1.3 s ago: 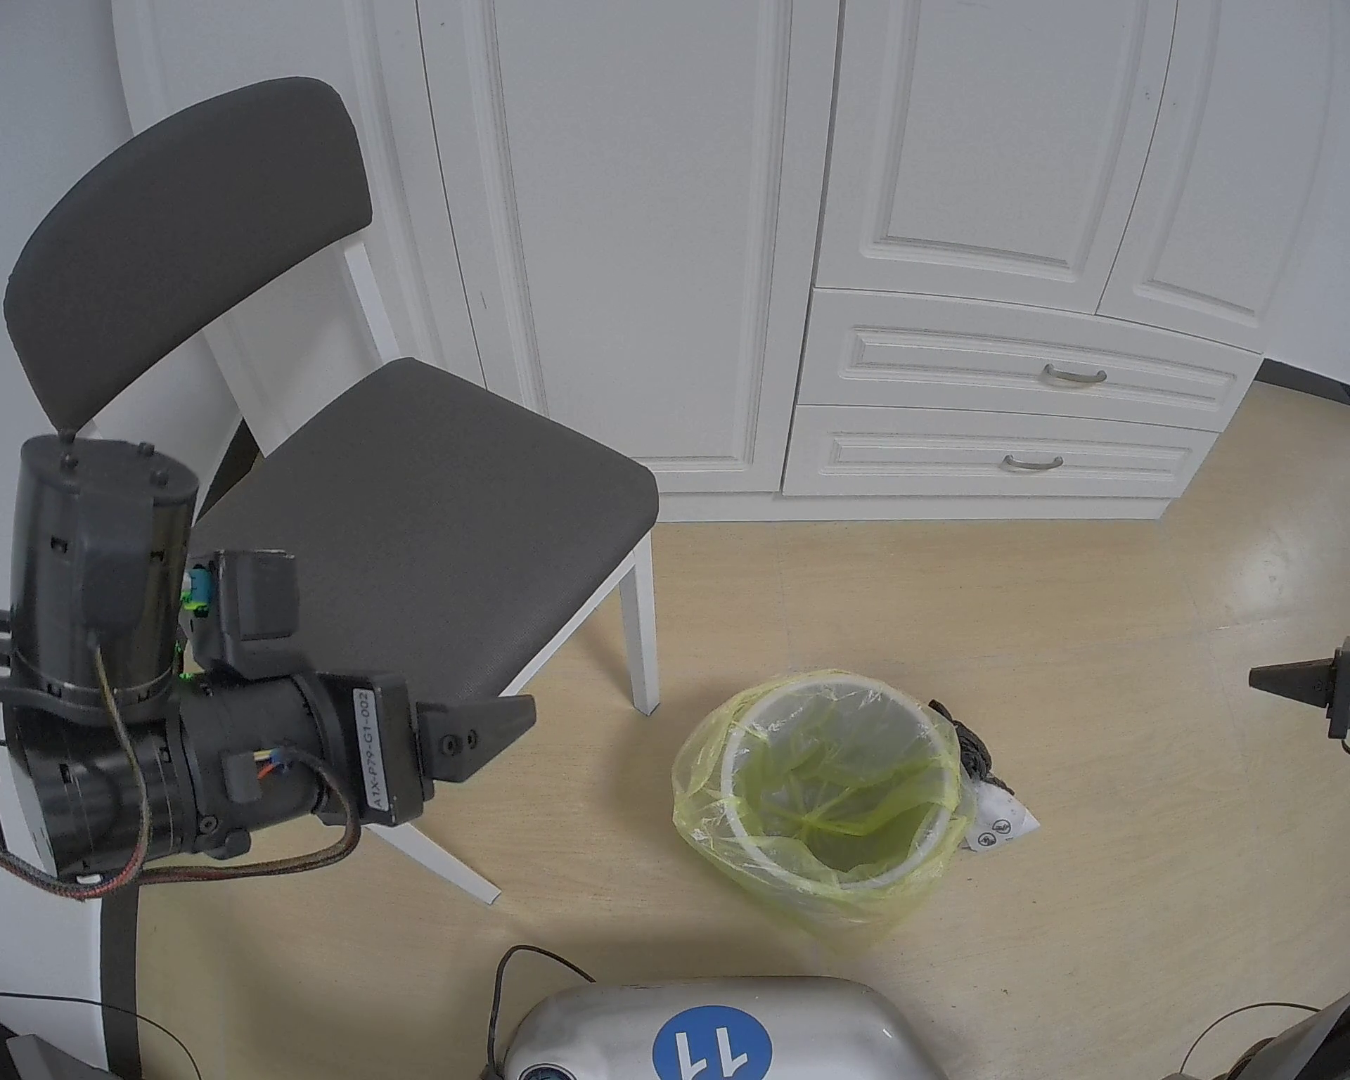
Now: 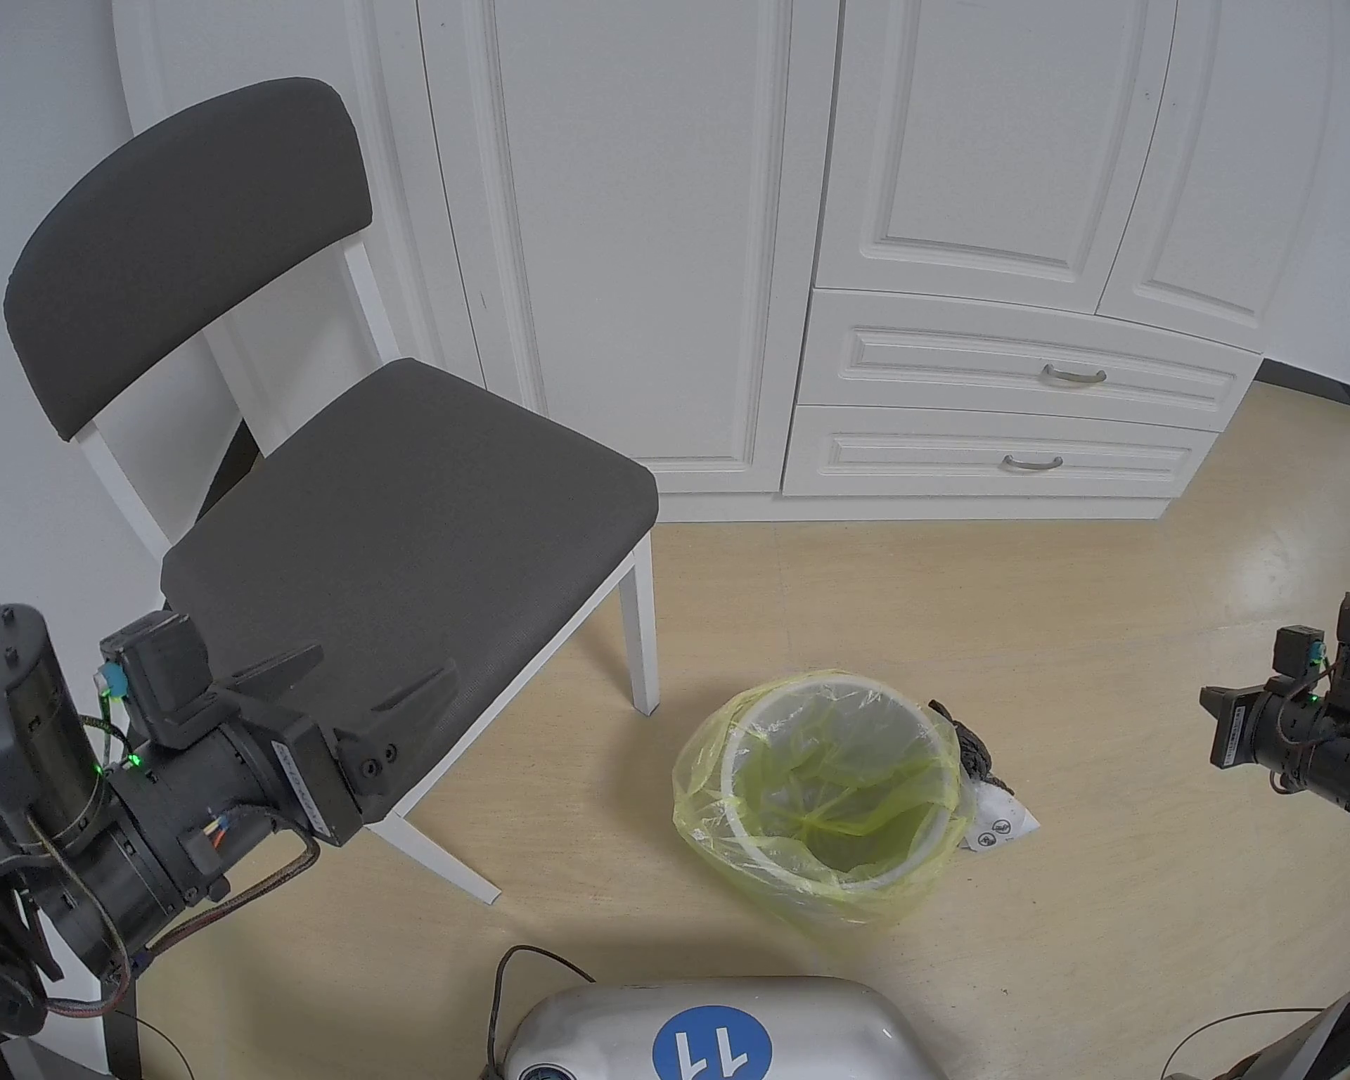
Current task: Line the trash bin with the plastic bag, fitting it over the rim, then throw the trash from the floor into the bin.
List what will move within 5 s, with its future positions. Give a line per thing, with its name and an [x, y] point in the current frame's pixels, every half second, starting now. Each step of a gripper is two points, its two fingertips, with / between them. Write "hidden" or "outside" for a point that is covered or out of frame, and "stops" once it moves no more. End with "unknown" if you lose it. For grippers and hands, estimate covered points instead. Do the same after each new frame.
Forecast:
robot's left gripper: [322, 659]/[452, 679] [264, 667]/[390, 705] [251, 662]/[379, 708] [204, 658]/[334, 700] [67, 670]/[183, 703] outside/[45, 741] outside outside/[21, 858] outside/[47, 890] outside/[31, 882] [8, 884]/[101, 914]
robot's right gripper: [1206, 696]/[1210, 695] [1175, 729]/[1179, 728] [1107, 760]/[1176, 754] [1089, 813]/[1155, 813] [1088, 778]/[1153, 784] [1028, 749]/[1089, 756] [985, 733]/[1045, 738] [959, 788]/[1019, 777] [939, 782]/[998, 766] stops

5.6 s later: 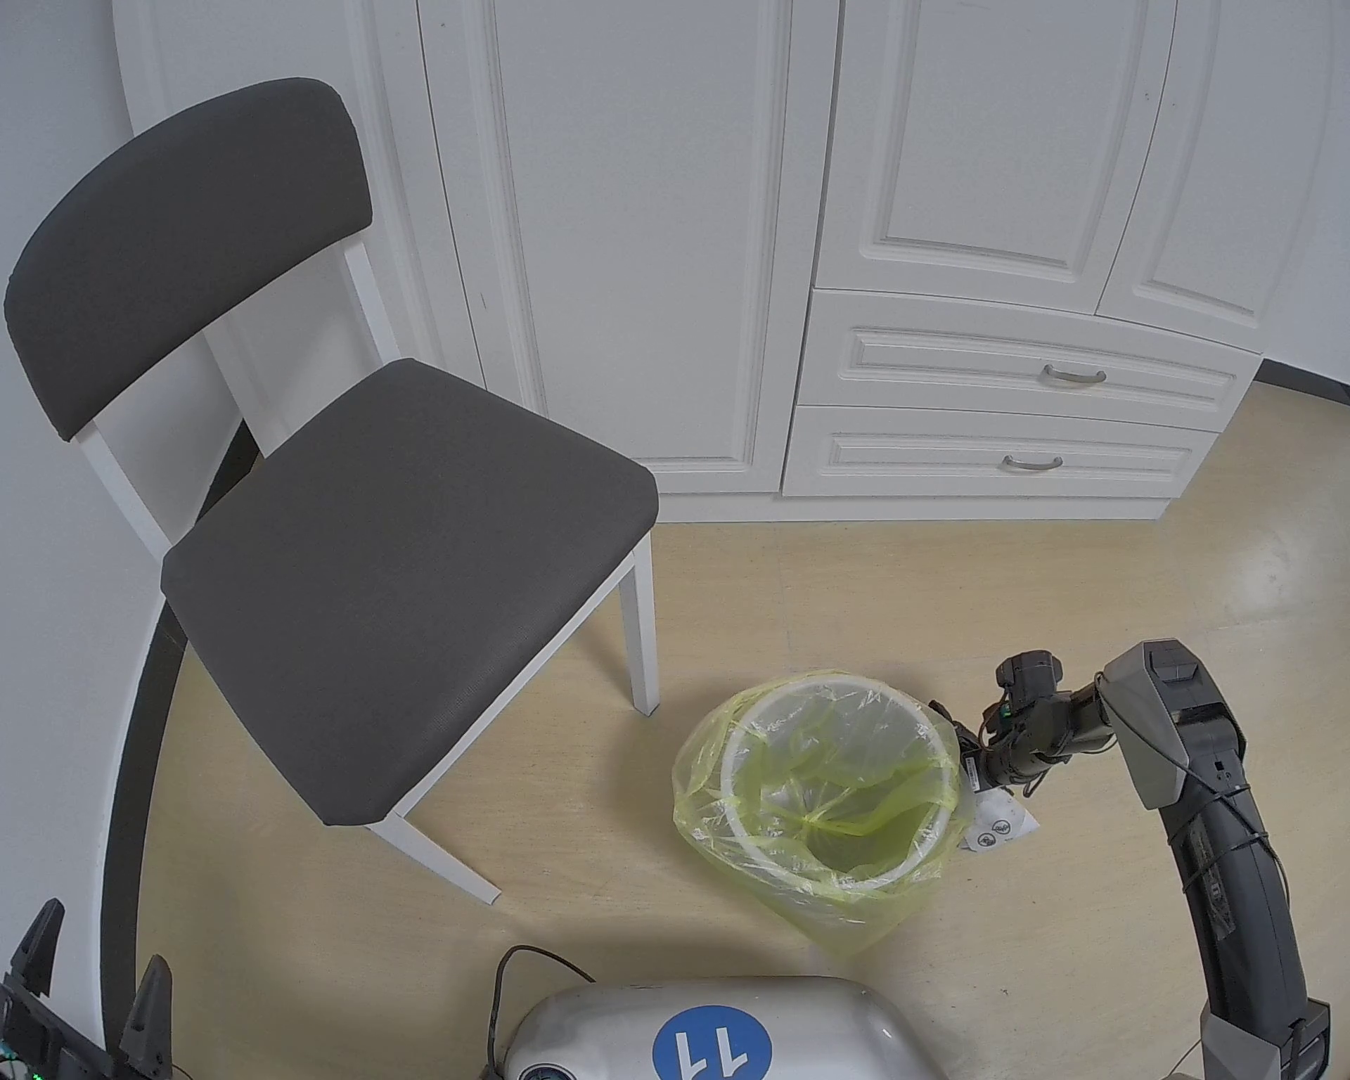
crumpled black plastic bag: [964, 753] [962, 755] [958, 743] [964, 713] [987, 698] [1010, 635] [1029, 567] [1032, 517] [1010, 503] [922, 561] [826, 666]
white printed plastic pouch: [989, 812] [987, 814] [981, 808] [987, 787] [1002, 776] [1019, 719] [1034, 654] [1038, 618] [1011, 615] [926, 683] [848, 764]
robot's right gripper: [947, 786]/[1008, 768] [938, 797]/[997, 779] [972, 780]/[975, 779] [983, 759]/[987, 759] [1005, 744]/[1008, 744] [1032, 685]/[1034, 685] [1049, 620]/[1052, 621] [1054, 573]/[1057, 574] [1036, 559]/[1039, 559] [928, 627]/[931, 625] [848, 726]/[852, 724]

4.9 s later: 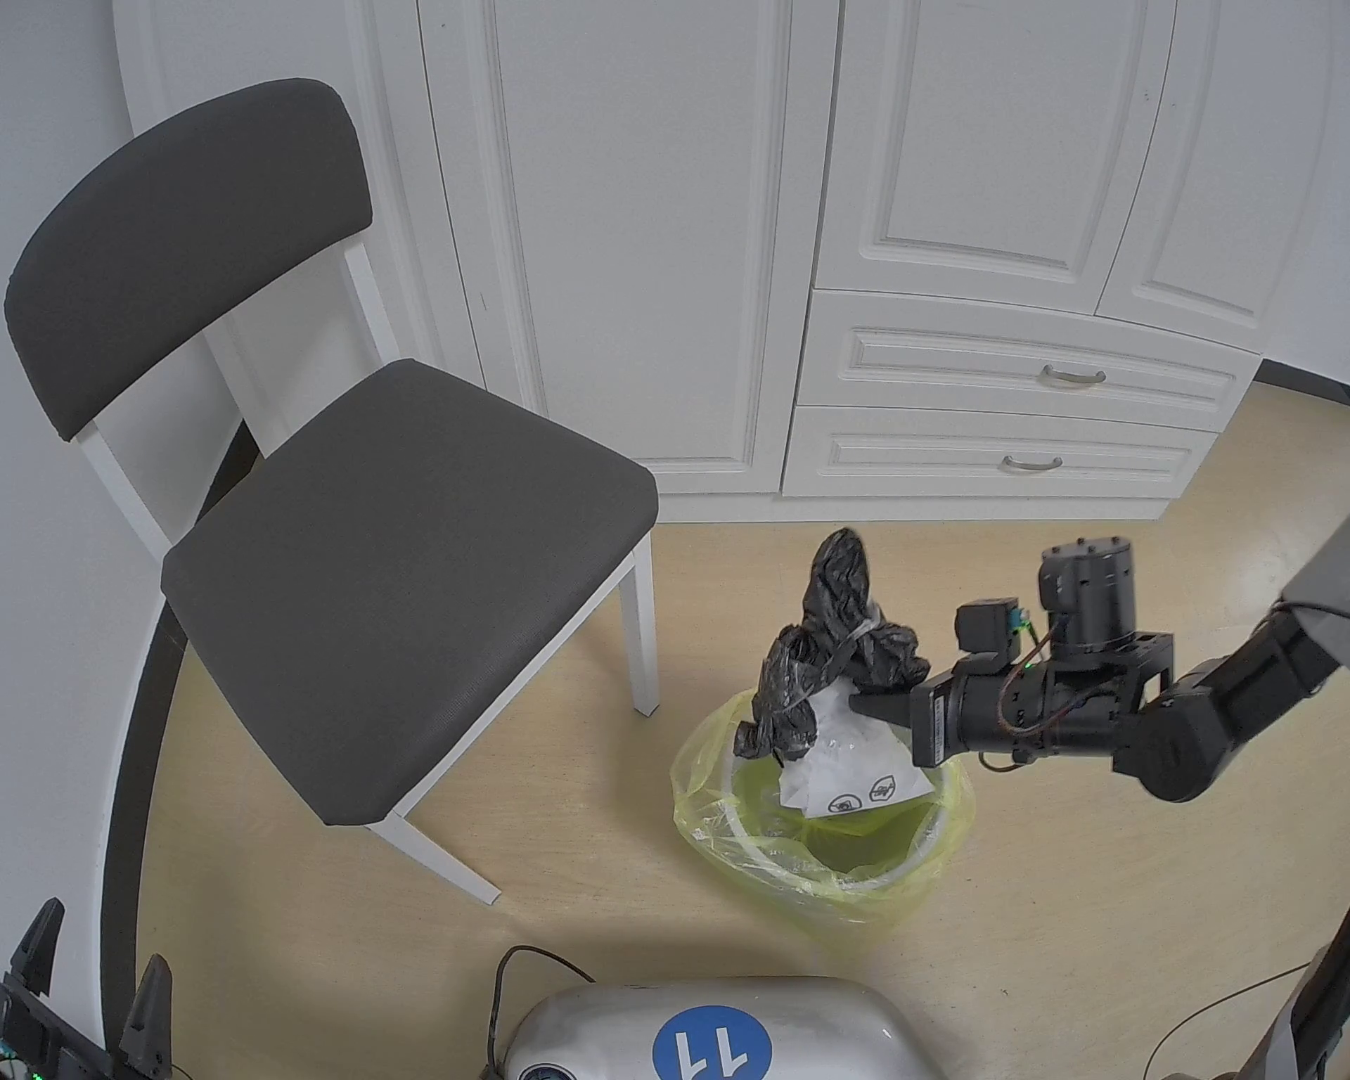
crumpled black plastic bag: [829, 652] [816, 723] [792, 776] [790, 800] stops
white printed plastic pouch: [850, 755] [840, 799] [824, 826] [824, 843] stops
robot's left gripper: [63, 909]/[162, 962] [63, 909]/[162, 962] [63, 909]/[162, 962] [63, 909]/[162, 962] [63, 909]/[162, 962] [60, 907]/[159, 959] [24, 877]/[99, 925] outside/[53, 877] outside/[37, 879] outside/[17, 871] outside
robot's right gripper: [855, 705]/[858, 704] [841, 761]/[845, 759] [830, 798]/[860, 786] [822, 792]/[885, 769] [881, 719]/[949, 695] [1051, 617]/[1136, 599] [1227, 572]/[1304, 555] outside outside stops

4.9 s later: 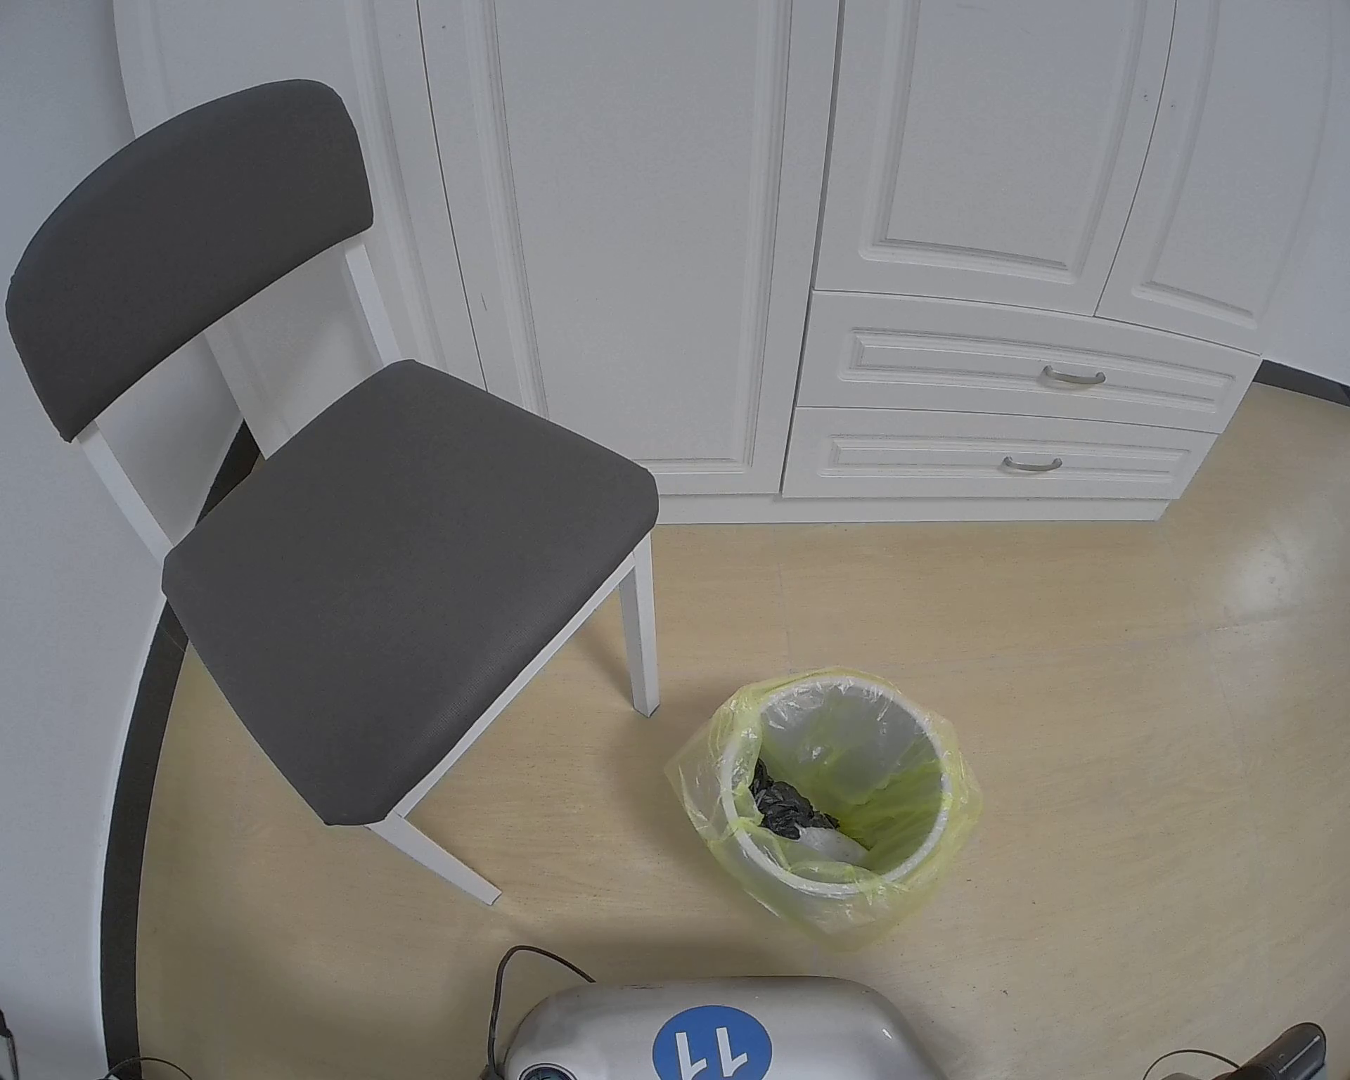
robot's left gripper: outside outside outside/[47, 868] [42, 903]/[128, 933] [60, 909]/[155, 956] stops
robot's right gripper: outside outside outside outside outside outside [1302, 872]/outside [1271, 903]/[1349, 850] [1283, 891]/outside [1257, 918]/[1329, 872] [1257, 918]/[1329, 872]

